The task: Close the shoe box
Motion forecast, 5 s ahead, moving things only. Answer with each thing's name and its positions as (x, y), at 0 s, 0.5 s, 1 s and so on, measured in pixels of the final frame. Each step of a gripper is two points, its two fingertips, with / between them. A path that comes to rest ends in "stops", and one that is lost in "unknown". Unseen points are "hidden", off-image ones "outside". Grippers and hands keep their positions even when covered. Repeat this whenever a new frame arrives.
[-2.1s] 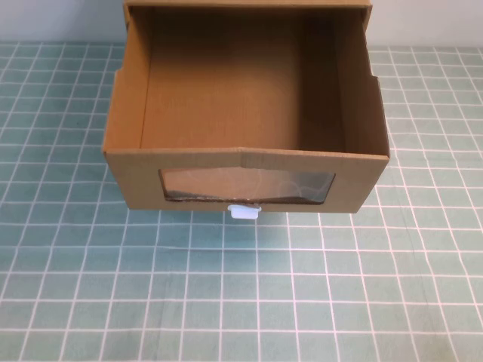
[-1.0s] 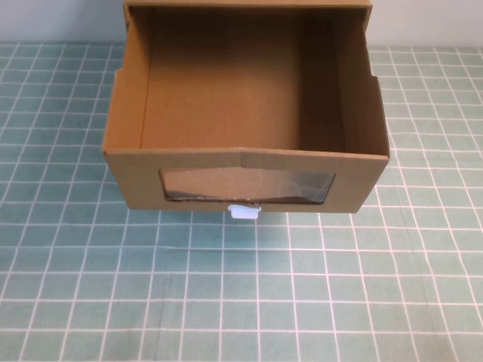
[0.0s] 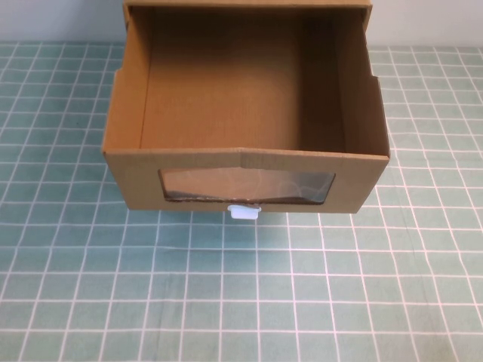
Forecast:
brown cardboard shoe box drawer: (246, 110) (246, 110) (246, 110) (246, 110) (246, 110) (246, 110) (246, 110) (246, 110) (246, 108) (247, 97) (247, 86)
robot's left gripper: outside outside (44, 9)/(44, 9) outside outside outside stops
robot's right gripper: outside outside outside outside outside outside outside (417, 228)/(417, 228) (274, 187)/(274, 187) (245, 138)/(245, 138) (259, 79)/(259, 79)

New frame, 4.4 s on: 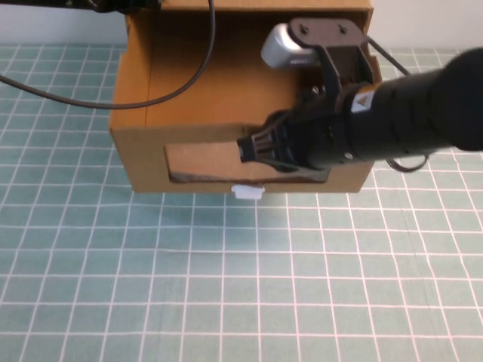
brown cardboard shoe box drawer: (248, 100) (247, 88) (246, 76) (246, 66) (243, 60) (243, 52) stops
robot's right gripper: (249, 147)/(249, 147) (258, 88)/(258, 88) (255, 65)/(255, 65) (254, 38)/(255, 38) (246, 28)/(246, 28) (250, 34)/(250, 34) (440, 94)/(440, 94) outside outside outside (481, 351)/(481, 351)

